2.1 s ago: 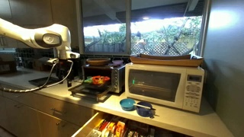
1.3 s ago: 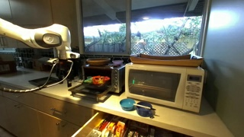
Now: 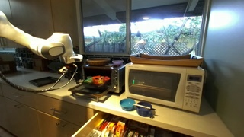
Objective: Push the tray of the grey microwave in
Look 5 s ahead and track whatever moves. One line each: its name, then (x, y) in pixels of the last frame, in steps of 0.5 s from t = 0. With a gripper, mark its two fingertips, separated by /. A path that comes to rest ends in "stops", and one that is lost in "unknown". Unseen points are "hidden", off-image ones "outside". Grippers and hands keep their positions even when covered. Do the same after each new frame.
gripper: (78, 83)/(71, 80) (79, 84)/(72, 81) (85, 88)/(77, 85) (89, 86)/(80, 84) (90, 86)/(82, 84) (92, 84)/(83, 83) (97, 81)/(89, 80) (92, 80)/(83, 79) (86, 84)/(77, 82) (87, 84)/(78, 82) (89, 85)/(80, 83)

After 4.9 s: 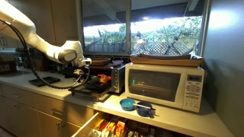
dark oven tray: (99, 81) (99, 81) (99, 81) (99, 81) (101, 79) (103, 78) stops
orange toy: (104, 78) (104, 78) (104, 78) (104, 78) (106, 76) (107, 75) stops
gripper: (89, 84)/(80, 82) (90, 85)/(82, 83) (90, 87)/(82, 85) (95, 87)/(87, 86) (99, 80)/(91, 80) (101, 77)/(93, 77) (96, 77)/(88, 77) (97, 79)/(88, 79) (97, 79)/(89, 78) (99, 79)/(91, 79) (103, 78)/(95, 78)

